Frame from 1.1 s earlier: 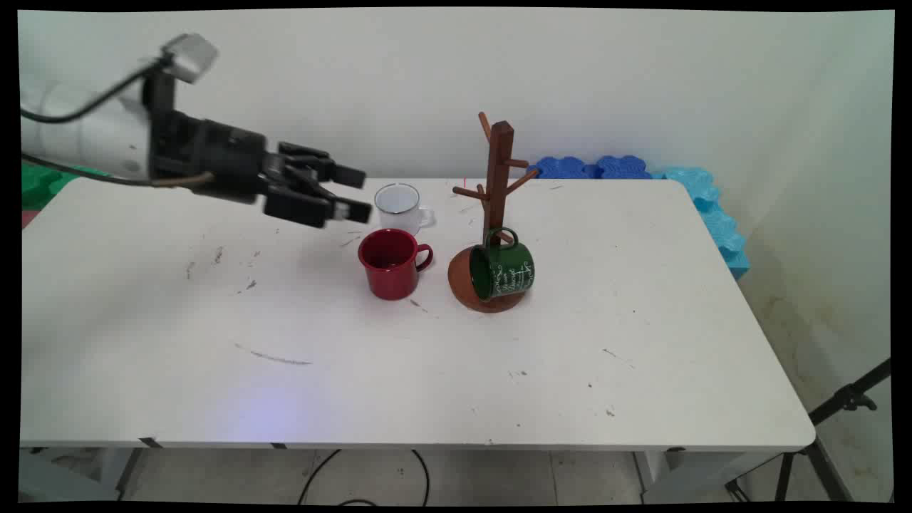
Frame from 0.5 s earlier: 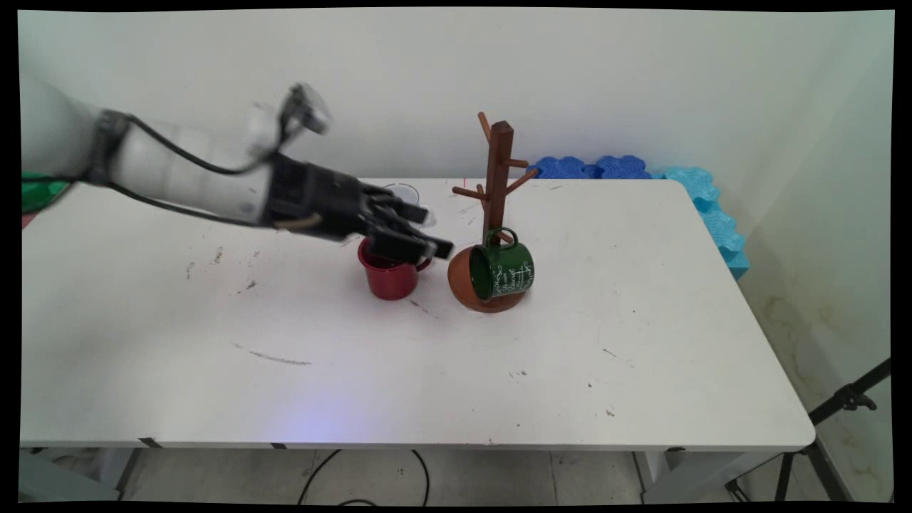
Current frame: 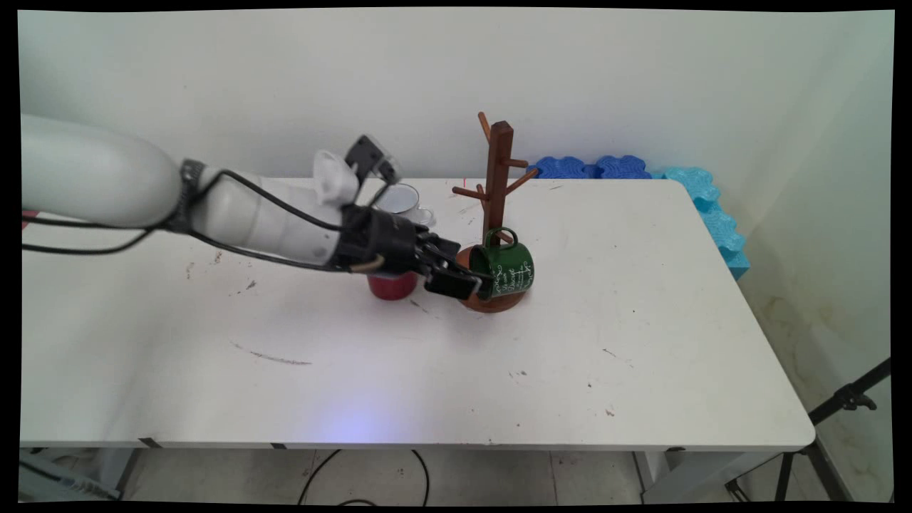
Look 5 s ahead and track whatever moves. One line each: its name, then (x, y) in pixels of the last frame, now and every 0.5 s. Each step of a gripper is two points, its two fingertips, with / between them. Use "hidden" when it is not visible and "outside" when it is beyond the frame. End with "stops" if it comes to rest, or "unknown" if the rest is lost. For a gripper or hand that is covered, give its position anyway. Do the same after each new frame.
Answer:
black robot gripper: (490, 288)/(459, 252) (505, 300)/(476, 266) (516, 304)/(487, 271) (526, 303)/(496, 272) (531, 298)/(502, 270) (528, 291)/(508, 271) (525, 284)/(514, 273) (523, 288)/(515, 279) (521, 296)/(514, 287) (514, 300)/(507, 291) (495, 298)/(488, 289)

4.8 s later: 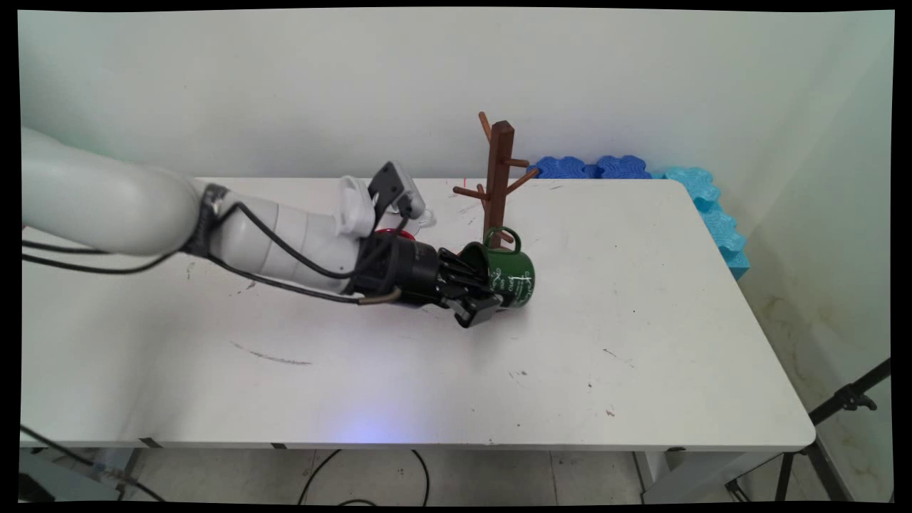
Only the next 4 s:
green mug with white lettering: (499, 274) (483, 271) (447, 275) (406, 282) (389, 296) (389, 313) (392, 330) (396, 339) (399, 345)
black robot gripper: (503, 298)/(496, 289) (483, 298)/(477, 289) (442, 303)/(437, 295) (398, 313)/(395, 304) (378, 326)/(378, 317) (378, 341)/(378, 333) (383, 358)/(383, 349) (388, 367)/(388, 358) (392, 372)/(392, 363)

